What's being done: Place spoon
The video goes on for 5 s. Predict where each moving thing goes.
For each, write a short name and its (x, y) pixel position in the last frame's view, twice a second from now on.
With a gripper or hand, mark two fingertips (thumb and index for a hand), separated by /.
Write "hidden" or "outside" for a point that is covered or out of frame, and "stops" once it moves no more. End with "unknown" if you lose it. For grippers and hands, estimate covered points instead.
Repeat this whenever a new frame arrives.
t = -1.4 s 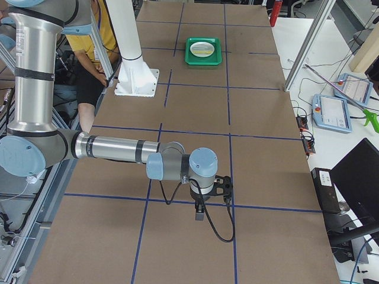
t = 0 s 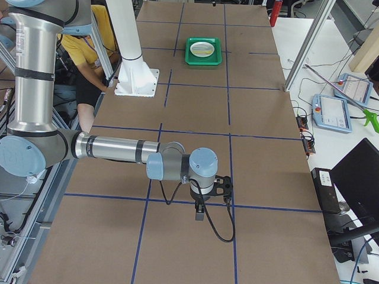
right gripper: outside outside (211, 44)/(211, 42) (207, 50)/(207, 48) (205, 53)/(205, 50) (203, 53)/(203, 51) (202, 53)/(202, 51) (201, 53)/(201, 52) (201, 53)/(201, 52) stops

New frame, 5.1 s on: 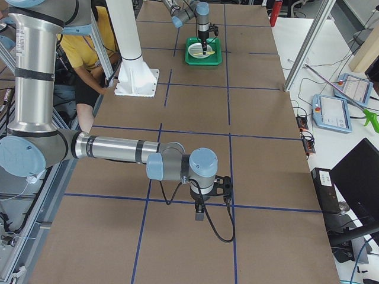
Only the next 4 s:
yellow plastic spoon: (205, 53) (202, 59) stops
right gripper: (204, 54)/(204, 53) (202, 60)/(202, 59) (207, 54)/(207, 52) (213, 46)/(213, 44) (217, 25)/(217, 23) outside outside outside outside
hand on the right: (94, 76)/(97, 82) (92, 76)/(96, 83) (92, 76)/(96, 83) (92, 76)/(96, 83) (92, 76)/(96, 83) (93, 75)/(97, 81) (95, 73)/(98, 79) (96, 71)/(100, 76) (97, 69)/(101, 74)

